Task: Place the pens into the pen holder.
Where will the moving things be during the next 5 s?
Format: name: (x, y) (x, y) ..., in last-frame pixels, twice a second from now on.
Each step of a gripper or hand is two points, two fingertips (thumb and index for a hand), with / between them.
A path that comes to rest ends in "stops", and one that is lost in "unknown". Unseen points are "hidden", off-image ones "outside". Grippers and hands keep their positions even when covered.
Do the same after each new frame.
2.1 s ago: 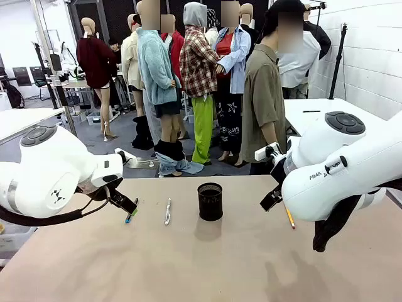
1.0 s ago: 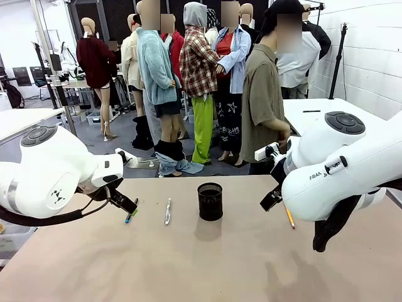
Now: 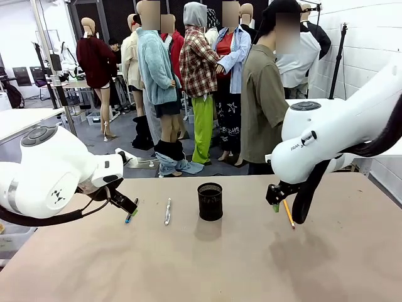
yellow pencil: (288, 213) (288, 213) (288, 213) (288, 213) (288, 213) (286, 210) (275, 197) (239, 167) (214, 160) (206, 170) (205, 167)
orange pencil: hidden hidden hidden (303, 84) (302, 84) (299, 84) (297, 82) hidden (293, 82) hidden hidden
hand on the left: (327, 113)/(332, 117) (318, 113)/(323, 117) (307, 99)/(311, 103) (300, 85)/(303, 88) (299, 86)/(301, 89) (296, 86)/(299, 88) (292, 85)/(295, 86) (285, 88)/(289, 90) (286, 87)/(291, 88) (287, 89)/(291, 91) (287, 91)/(292, 93)
hand on the right: outside outside outside outside (296, 93)/(299, 96) (296, 83)/(300, 85) (294, 81)/(298, 82) outside (290, 82)/(296, 81) outside outside
robot's right gripper: (301, 203)/(276, 210) (302, 208)/(277, 213) (299, 209)/(279, 213) (296, 212)/(283, 214) (293, 212)/(284, 214) (288, 213)/(286, 214) (282, 203)/(280, 203) (241, 171)/(240, 171) (217, 163)/(217, 164) (209, 175)/(209, 176) (209, 169)/(209, 170)

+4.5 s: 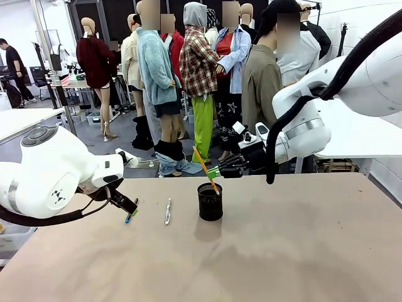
yellow pencil: (206, 170) (205, 167) (203, 166) (198, 177) (197, 188) (203, 194) stops
orange pencil: hidden hidden hidden hidden hidden hidden (292, 86) (296, 89) (290, 92) (265, 105) (236, 119)
dark pen with white end: hidden hidden (312, 111) (312, 111) (312, 111) hidden (304, 93) (294, 90) (288, 94) (264, 106) (236, 120)
hand on the left: (287, 89)/(291, 91) (287, 91)/(292, 93) (289, 95)/(294, 97) (300, 103)/(305, 106) (309, 108)/(313, 111) (309, 104)/(313, 107) (302, 92)/(306, 95) (292, 91)/(296, 94) (284, 93)/(288, 99) (263, 104)/(269, 110) (239, 118)/(247, 123)
hand on the right: outside outside outside outside outside outside (289, 86)/(294, 89) (288, 89)/(294, 92) (284, 92)/(290, 96) (264, 103)/(264, 109) (239, 116)/(232, 124)
robot's right gripper: (209, 175)/(209, 176) (209, 169)/(209, 170) (205, 170)/(206, 171) (204, 172)/(204, 173) (207, 170)/(208, 177) (249, 167)/(247, 178) (323, 172)/(312, 179) (376, 184)/(355, 186) (378, 182)/(355, 181) (382, 182)/(359, 182) (381, 182)/(358, 182)

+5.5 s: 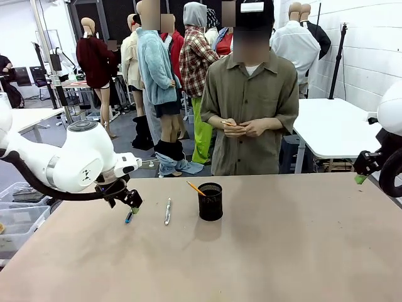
blue and black pen: (132, 211) (131, 211) (131, 211) (132, 210) (141, 202) (174, 172) (164, 181) (144, 184) (86, 166) (76, 159) (120, 154)
orange pencil: (234, 125) (223, 128) (211, 131) (210, 133) (222, 134) (226, 135) (215, 155) (207, 176) (211, 194) (212, 198) (212, 198)
dark pen with white end: (234, 126) (222, 128) (210, 130) (209, 132) (221, 133) (222, 133) (213, 152) (205, 172) (209, 196) (210, 201) (210, 201)
hand on the left: (234, 121)/(245, 128) (222, 124)/(232, 131) (210, 126)/(219, 134) (209, 129)/(217, 136) (222, 130)/(227, 137) (224, 129)/(225, 137) (213, 151)/(216, 157) (205, 167)/(209, 172) (204, 164)/(208, 170) (203, 156)/(202, 163) (194, 177)/(192, 183)
hand on the right: (241, 124)/(238, 131) (230, 126)/(228, 134) (219, 128)/(218, 137) (218, 130)/(218, 139) (232, 134)/(231, 141) (246, 138)/(246, 148) (247, 140)/(247, 149) (248, 141)/(248, 150) (246, 143)/(246, 151) (239, 144)/(239, 153) (228, 146)/(227, 154)
robot's left gripper: (136, 212)/(115, 206) (137, 213)/(117, 208) (132, 216)/(120, 214) (130, 215)/(127, 215) (135, 208)/(133, 207) (168, 179)/(167, 178) (146, 200)/(146, 198) (144, 194)/(144, 192) (81, 183)/(82, 181) (61, 171)/(61, 169) (115, 172)/(115, 169)

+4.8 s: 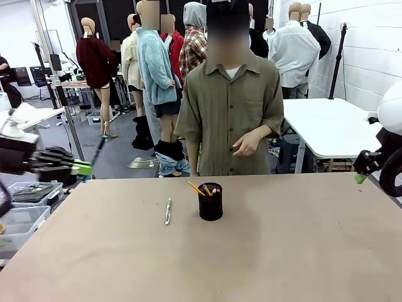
blue and black pen: (95, 159) (158, 146) (169, 137) (180, 138) (200, 147) (209, 156) (209, 160) (209, 165) (209, 170) (210, 181) (212, 192)
hand on the left: (197, 176)/(194, 182) (190, 178)/(188, 184) (192, 177)/(189, 183) (195, 177)/(192, 183) (204, 176)/(201, 182) stops
hand on the right: (233, 146)/(233, 155) (219, 146)/(219, 154) (221, 145)/(220, 153) (232, 151)/(232, 158) (266, 173)/(269, 180) (273, 175)/(275, 182) stops
robot's left gripper: (87, 171)/(87, 169) (153, 158)/(153, 156) (171, 144)/(171, 142) (177, 148)/(177, 146) (200, 154)/(200, 153) (208, 166)/(208, 164) (208, 171)/(208, 169) (207, 175)/(207, 174) (208, 178)/(209, 176) (209, 179)/(210, 176) (207, 177)/(209, 167)

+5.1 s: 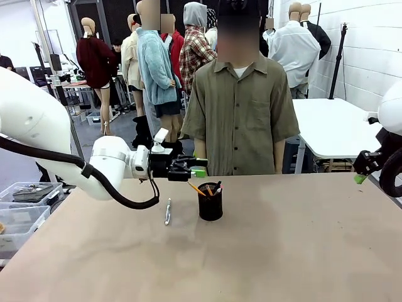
robot's left gripper: (205, 173)/(208, 163) (184, 152)/(187, 136) (146, 143)/(135, 131) (149, 172)/(132, 167) (150, 183)/(133, 181) (156, 189)/(138, 188) (159, 197)/(139, 195) (163, 200)/(141, 197) (177, 203)/(155, 201) (178, 214)/(156, 210) (175, 214)/(157, 211)

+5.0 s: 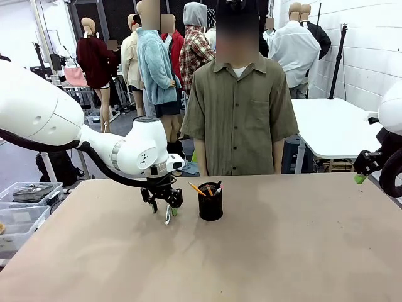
silver and white pen: (168, 211) (169, 211) (167, 211) (164, 190) (175, 169) (191, 157) (193, 163) (202, 158) (211, 160) (213, 165) (213, 168)
robot's left gripper: (175, 214)/(157, 211) (173, 213)/(165, 212) (168, 212)/(166, 212) (164, 194)/(161, 193) (187, 165)/(186, 164) (188, 161)/(188, 160) (194, 164)/(194, 163) (201, 161)/(201, 159) (211, 160)/(211, 159) (214, 170)/(214, 169) (214, 171)/(214, 170)

